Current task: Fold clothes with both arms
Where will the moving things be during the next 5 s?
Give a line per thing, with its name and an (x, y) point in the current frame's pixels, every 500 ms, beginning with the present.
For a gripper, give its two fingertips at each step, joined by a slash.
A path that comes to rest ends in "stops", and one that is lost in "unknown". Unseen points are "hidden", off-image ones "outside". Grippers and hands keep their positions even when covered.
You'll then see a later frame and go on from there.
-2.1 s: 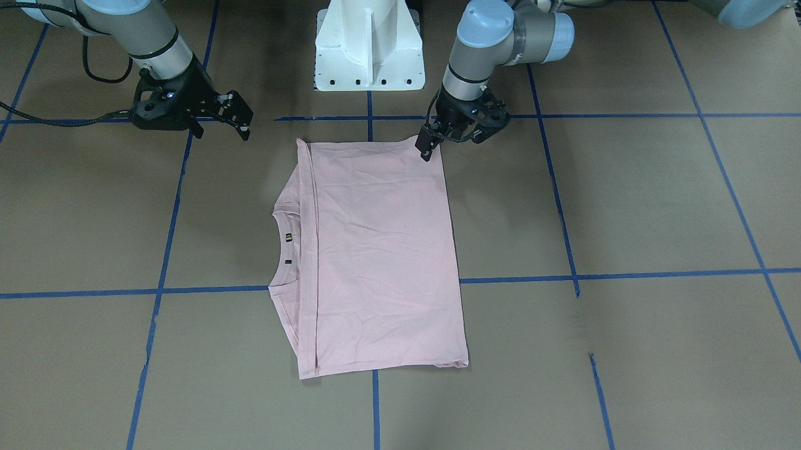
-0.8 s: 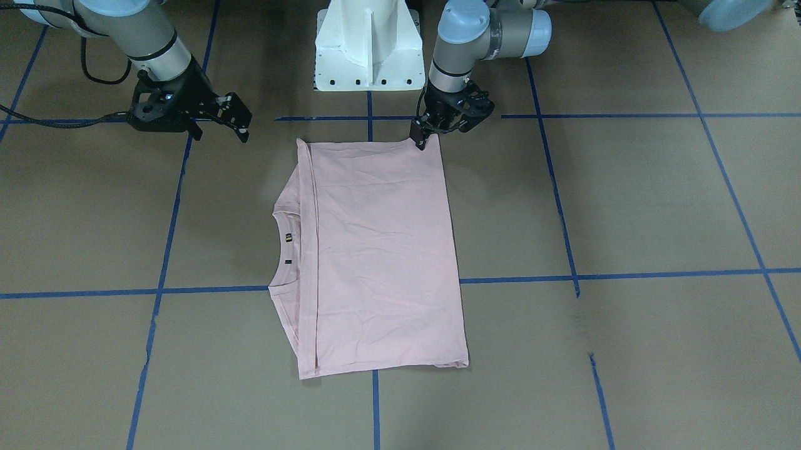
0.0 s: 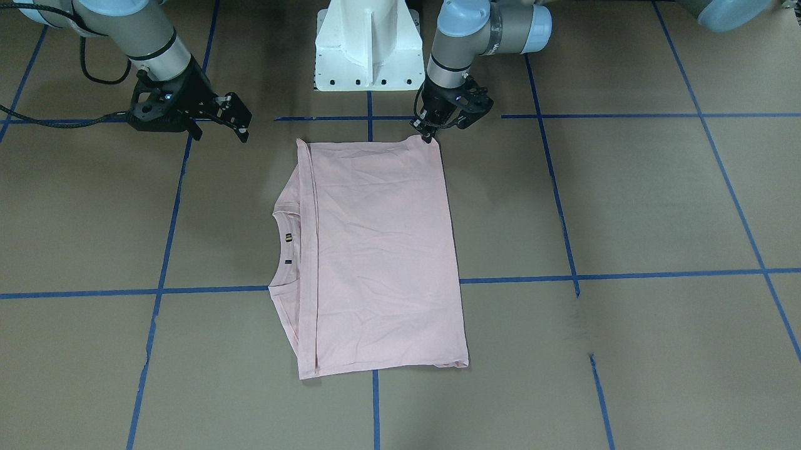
robot's right gripper: (246, 142)/(203, 140) (267, 149)/(225, 144) (305, 156)/(267, 146) (322, 154)/(285, 144) (327, 161)/(290, 150) (331, 165)/(295, 155) (332, 163)/(295, 153) (328, 163)/(291, 153) (327, 164)/(293, 154) (318, 163)/(305, 160) (316, 161)/(311, 160)

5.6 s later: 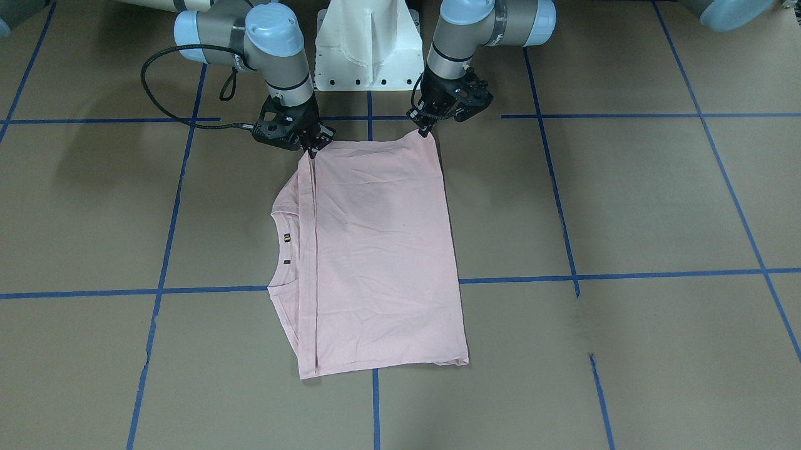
pink T-shirt: (373, 255) (369, 233) (367, 222) (367, 235) (368, 248) (364, 261) (357, 274) stops
robot's left gripper: (423, 137)/(422, 137) (414, 109)/(413, 109) (411, 100)/(410, 100) (426, 137)/(426, 138) (428, 171)/(427, 172) (441, 246)/(439, 247) (498, 296)/(469, 311) (522, 302)/(485, 319) (631, 301)/(587, 311) (772, 273)/(714, 272) outside/(788, 218)
robot's right gripper: (314, 159)/(312, 158) (311, 132)/(309, 132) (313, 130)/(310, 130) (304, 171)/(302, 170) (310, 205)/(308, 204) (315, 270)/(313, 269) (305, 347)/(283, 335) (290, 374)/(246, 352) (161, 401)/(104, 387) outside outside

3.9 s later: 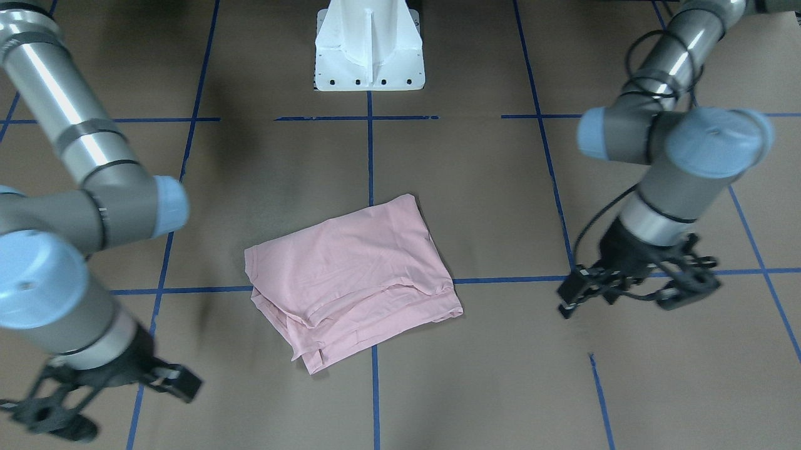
robot's left gripper: (601, 304)/(560, 316) (749, 280)/(693, 281) outside/(779, 228) outside/(800, 191) outside outside outside outside outside stops
robot's right gripper: (199, 400)/(145, 383) outside outside outside outside outside outside outside stops

